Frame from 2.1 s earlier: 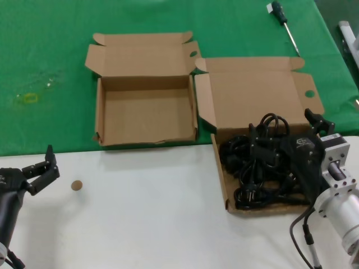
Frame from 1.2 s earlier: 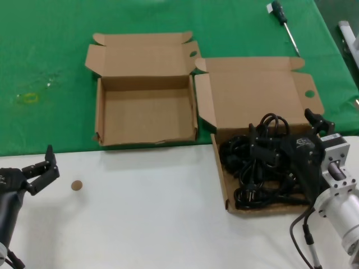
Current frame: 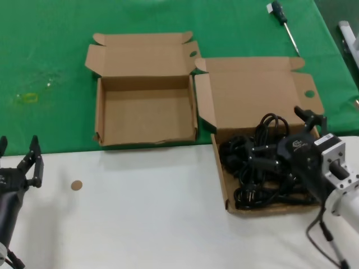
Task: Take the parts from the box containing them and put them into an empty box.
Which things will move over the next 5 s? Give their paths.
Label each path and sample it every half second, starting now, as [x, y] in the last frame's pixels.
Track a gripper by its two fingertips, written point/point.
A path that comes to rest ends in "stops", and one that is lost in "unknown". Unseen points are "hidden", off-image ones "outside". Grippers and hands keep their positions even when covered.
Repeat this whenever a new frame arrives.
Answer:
bundled black power cord: [263, 156] [263, 156] [263, 156] [263, 156] [263, 156] [257, 155] [252, 151] [249, 145] [250, 134] [228, 119] [198, 106]
robot's left gripper: [5, 142]/[37, 140] [15, 140]/[28, 139] [19, 139]/[24, 139] stops
robot's right gripper: [247, 138]/[296, 110] [245, 160]/[268, 101] [275, 162]/[267, 105] [284, 171]/[262, 126] [279, 173]/[258, 135] [272, 171]/[256, 142] [265, 169]/[258, 158] [266, 157]/[263, 150] [271, 143]/[269, 138] [242, 133]/[241, 127] [205, 114]/[206, 109]

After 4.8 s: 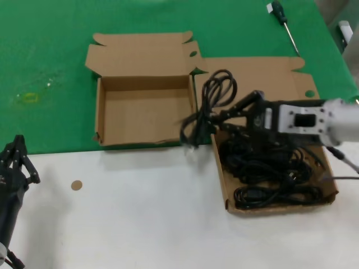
bundled black power cord: [208, 108] [182, 103] [163, 104] [153, 102] [148, 99] [142, 100] [143, 100] [146, 102] stops
robot's right gripper: [217, 124]/[218, 118] [187, 116]/[188, 111] [162, 120]/[163, 115] [155, 115]/[156, 111] [147, 111]/[149, 106] [140, 113]/[142, 108] [140, 113]/[142, 108] [143, 114]/[145, 109] [141, 116]/[146, 105] [143, 117]/[154, 94] [145, 126]/[165, 86]

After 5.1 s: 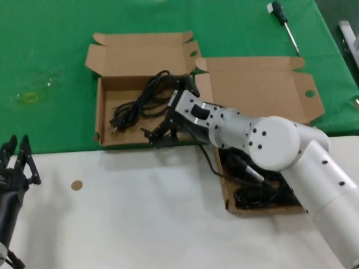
robot's left gripper: [18, 139]/[25, 139] [12, 140]/[30, 139] outside/[42, 142] outside/[48, 145] outside/[51, 146] stops
robot's right gripper: [145, 127]/[166, 85] [152, 127]/[183, 85] [168, 124]/[207, 88] [193, 122]/[239, 94] [224, 124]/[275, 103] [253, 127]/[306, 114] stops

